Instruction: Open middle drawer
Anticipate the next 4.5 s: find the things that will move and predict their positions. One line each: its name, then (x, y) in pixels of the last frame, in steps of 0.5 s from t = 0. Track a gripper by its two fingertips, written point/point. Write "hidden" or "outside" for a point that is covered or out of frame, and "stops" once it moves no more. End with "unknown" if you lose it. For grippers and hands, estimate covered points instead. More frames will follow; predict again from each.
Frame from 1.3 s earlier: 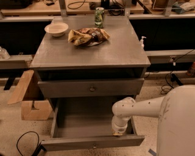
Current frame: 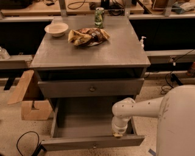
gray wooden drawer with metal knob: (94, 123) (94, 127) stops
robot gripper: (115, 136)/(114, 133) (116, 139)/(114, 129) (116, 140)/(114, 127) (116, 140)/(114, 130) (114, 134)/(113, 132) (122, 125)/(121, 123) (134, 109)/(133, 107) (155, 98)/(154, 95) (165, 96)/(164, 93) (170, 97)/(169, 94)

